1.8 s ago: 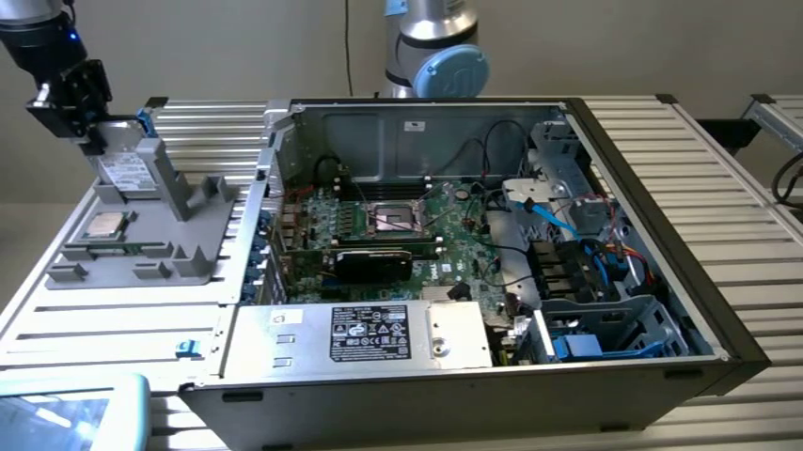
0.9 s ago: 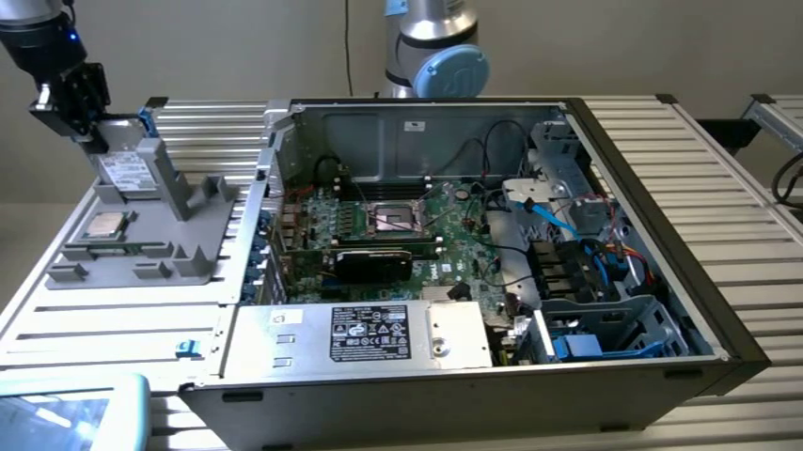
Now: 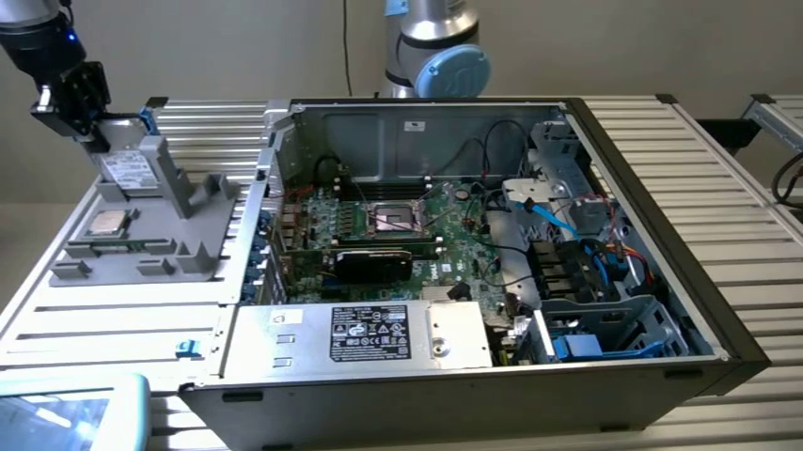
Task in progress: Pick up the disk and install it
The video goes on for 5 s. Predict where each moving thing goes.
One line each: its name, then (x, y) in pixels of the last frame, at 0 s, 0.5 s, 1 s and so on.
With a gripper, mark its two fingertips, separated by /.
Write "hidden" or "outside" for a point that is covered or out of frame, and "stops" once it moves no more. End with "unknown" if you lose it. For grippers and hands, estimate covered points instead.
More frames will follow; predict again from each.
hard drive in blue caddy: (130, 158) (130, 156) (129, 155) (128, 153) (123, 144) (117, 134) (110, 124) (104, 111) (98, 98) (92, 85) (89, 74)
gripper: (112, 143)/(105, 155) (112, 142)/(104, 153) (111, 141)/(103, 152) (108, 137)/(101, 149) (103, 129)/(95, 140) (97, 120)/(88, 131) (92, 110)/(83, 121) (85, 99)/(75, 110) (77, 88)/(67, 98) (68, 72)/(57, 82) (65, 58)/(54, 68)

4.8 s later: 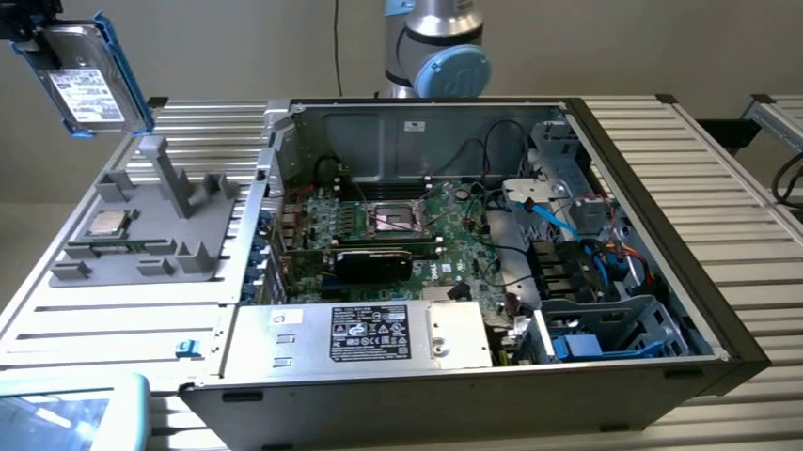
hard drive in blue caddy: (88, 78) (92, 68) (96, 58) (101, 54) (106, 51) (111, 48) (116, 45) (122, 43) (128, 42) (134, 41) (143, 41)
gripper: (65, 63)/(54, 73) (67, 51)/(56, 61) (72, 42)/(61, 52) (78, 36)/(67, 46) (84, 29)/(73, 39) (89, 24)/(78, 34) (91, 23)/(79, 33) (91, 22)/(79, 32) (95, 19)/(83, 30) (103, 16)/(91, 26) (113, 14)/(101, 24)

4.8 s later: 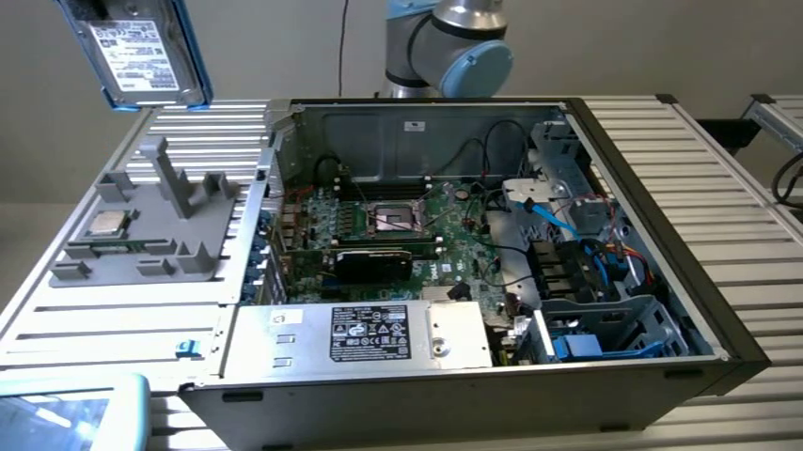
hard drive in blue caddy: (138, 40) (151, 42) (163, 45) (176, 47) (188, 50) (203, 53) (217, 56) (233, 59) (252, 63) (272, 66) (298, 70)
gripper: (109, 14)/(96, 25) (119, 14)/(107, 24) (130, 15)/(119, 26) (143, 17)/(132, 28) (157, 20)/(146, 32) (171, 22)/(161, 35) (186, 25)/(177, 38) (202, 28)/(194, 41) (221, 30)/(213, 43) (244, 33)/(237, 46) (269, 36)/(264, 50)

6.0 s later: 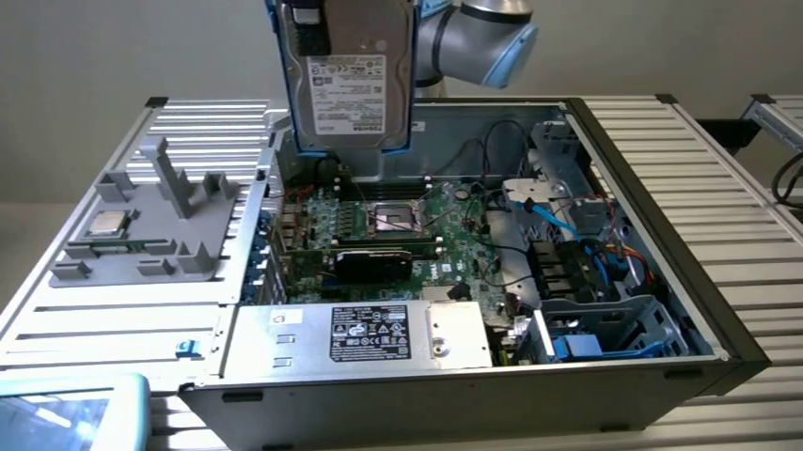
hard drive in blue caddy: (349, 78) (376, 82) (403, 86) (430, 91) (454, 96) (478, 103) (498, 108) (524, 115) (551, 122) (577, 130) (603, 140)
gripper: (321, 43)/(318, 57) (346, 47)/(346, 62) (371, 51)/(372, 67) (394, 58)/(397, 75) (415, 66)/(419, 83) (436, 72)/(441, 91) (457, 79)/(464, 98) (481, 85)/(490, 106) (506, 92)/(517, 113) (531, 101)/(544, 123) (554, 111)/(569, 134)

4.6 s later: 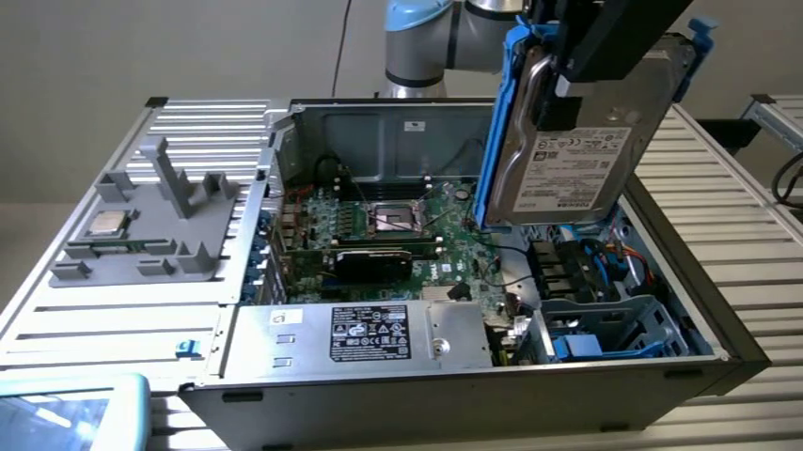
hard drive in blue caddy: (582, 132) (609, 143) (635, 154) (662, 165) (689, 176) (705, 184) (715, 187) stops
gripper: (535, 103)/(549, 125) (559, 113)/(575, 137) (586, 124)/(605, 149) (619, 134)/(641, 162) (654, 143)/(680, 171) (669, 150)/(697, 180) (680, 154)/(708, 184) stops

